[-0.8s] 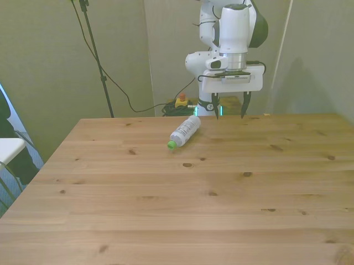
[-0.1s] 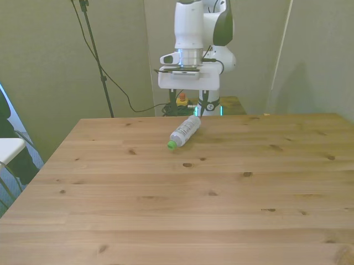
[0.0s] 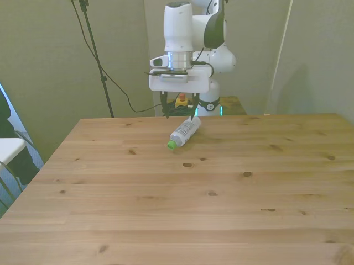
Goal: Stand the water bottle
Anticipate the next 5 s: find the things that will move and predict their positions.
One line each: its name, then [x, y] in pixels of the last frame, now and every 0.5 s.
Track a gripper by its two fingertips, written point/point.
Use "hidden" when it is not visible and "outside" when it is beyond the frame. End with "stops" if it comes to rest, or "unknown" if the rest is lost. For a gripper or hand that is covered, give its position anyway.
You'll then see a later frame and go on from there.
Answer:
white water bottle with green cap: [185, 132] [185, 132] [185, 132] [187, 132] [189, 132] [191, 132] [189, 129] [185, 128] [175, 138] [165, 148] [161, 156]
gripper: [168, 116]/[190, 118] [157, 136]/[178, 139] [160, 144]/[181, 148] [163, 145]/[182, 149] [170, 146]/[181, 148] [176, 145]/[181, 146] [174, 115]/[180, 116] [157, 117]/[161, 119] [131, 112]/[133, 115] [136, 128]/[138, 131] [145, 128]/[146, 132]

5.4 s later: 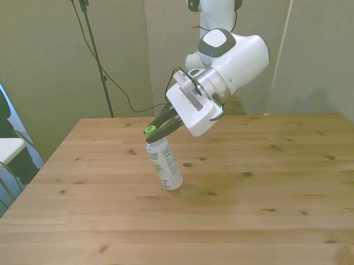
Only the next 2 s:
white water bottle with green cap: [164, 160] [166, 162] [169, 163] [172, 163] [172, 163]
gripper: [149, 134]/[151, 139] [149, 137]/[150, 143] [149, 138]/[150, 144] [147, 132]/[152, 150] [162, 108]/[175, 122]

